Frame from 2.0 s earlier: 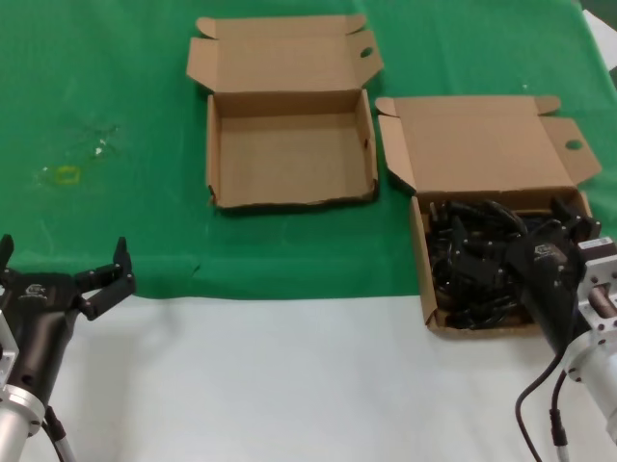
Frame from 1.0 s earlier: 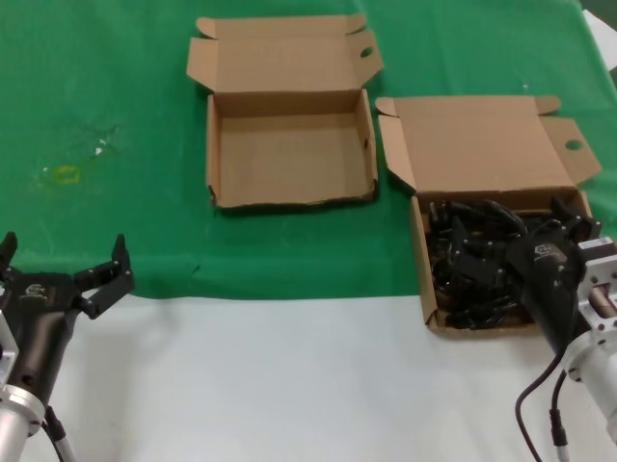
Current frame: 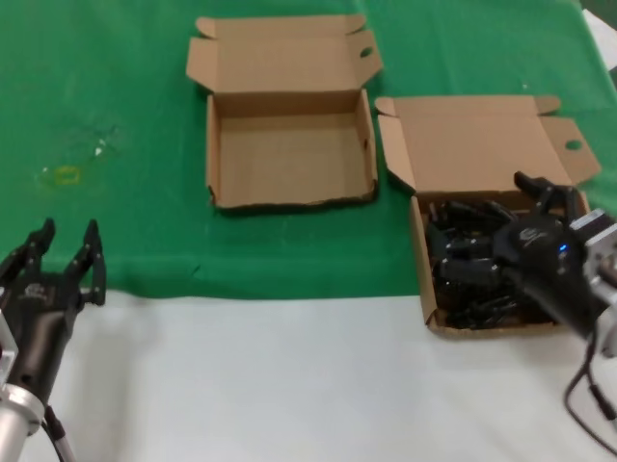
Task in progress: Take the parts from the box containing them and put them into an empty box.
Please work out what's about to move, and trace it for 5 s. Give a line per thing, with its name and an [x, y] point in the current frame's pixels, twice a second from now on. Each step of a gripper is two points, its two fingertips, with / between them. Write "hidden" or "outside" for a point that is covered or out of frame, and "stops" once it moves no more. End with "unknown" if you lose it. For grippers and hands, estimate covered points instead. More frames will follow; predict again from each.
black bundled power cord: [501, 246] [501, 246] [501, 246] [501, 246] [504, 244] [506, 243] [509, 241] [501, 229] [475, 193] [438, 141] [368, 101]
robot's left gripper: [41, 232]/[89, 230] [58, 229]/[74, 228] stops
robot's right gripper: [435, 227]/[519, 179] [478, 264]/[527, 181] [534, 288]/[549, 195] [528, 251]/[546, 166] [511, 238]/[529, 160] [508, 231]/[521, 173] [511, 213]/[517, 186] [508, 199]/[511, 187] [497, 167]/[500, 158] [458, 108]/[460, 98] [380, 57]/[382, 48]

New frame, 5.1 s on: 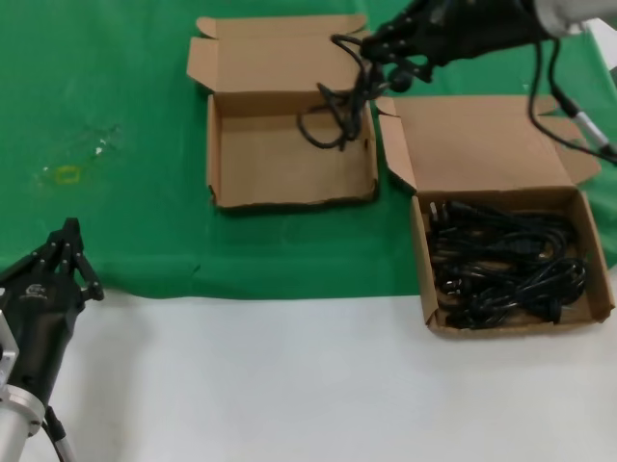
black bundled power cord: [353, 93] [310, 106] [301, 123] [291, 141] [284, 156] stops
robot's left gripper: [63, 228]/[70, 228] [63, 228]/[70, 228] [63, 228]/[70, 228] [63, 228]/[70, 228] [63, 228]/[70, 228] [60, 228]/[72, 228] [50, 230]/[82, 229] [26, 236]/[101, 234] [10, 242]/[112, 240] [5, 245]/[116, 242] [4, 245]/[116, 242]
robot's right gripper: [367, 53]/[369, 44] [324, 67]/[327, 59] [311, 79]/[314, 71] [305, 86]/[308, 79] [302, 85]/[308, 72] [299, 96]/[316, 60] [294, 112]/[324, 54] [293, 140]/[343, 76] [317, 161]/[381, 108] [362, 182]/[436, 143] [422, 205]/[508, 178]

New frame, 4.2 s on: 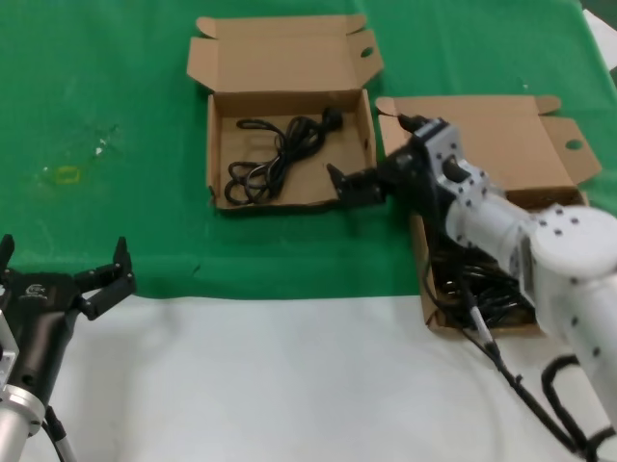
robot's right gripper: [333, 169]/[401, 122] [385, 191]/[463, 157] [448, 214]/[539, 192] [467, 220]/[562, 201] stops

